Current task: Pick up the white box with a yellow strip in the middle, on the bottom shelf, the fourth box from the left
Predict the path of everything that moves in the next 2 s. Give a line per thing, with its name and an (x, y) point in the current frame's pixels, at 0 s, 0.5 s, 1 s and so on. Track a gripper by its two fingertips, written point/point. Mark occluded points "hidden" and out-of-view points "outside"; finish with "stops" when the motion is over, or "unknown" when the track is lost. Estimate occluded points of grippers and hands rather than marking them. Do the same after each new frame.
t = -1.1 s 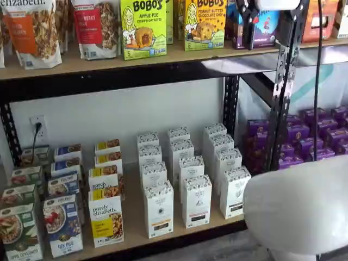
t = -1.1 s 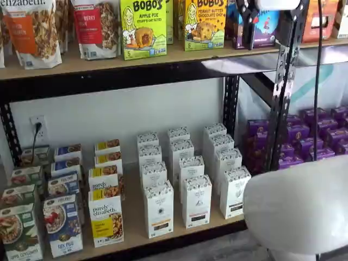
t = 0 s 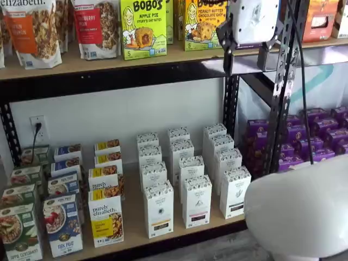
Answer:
gripper: (229, 70)/(260, 67) (214, 97)/(242, 92) (191, 117)/(218, 114) (176, 141)/(201, 137) (165, 156)/(190, 151)

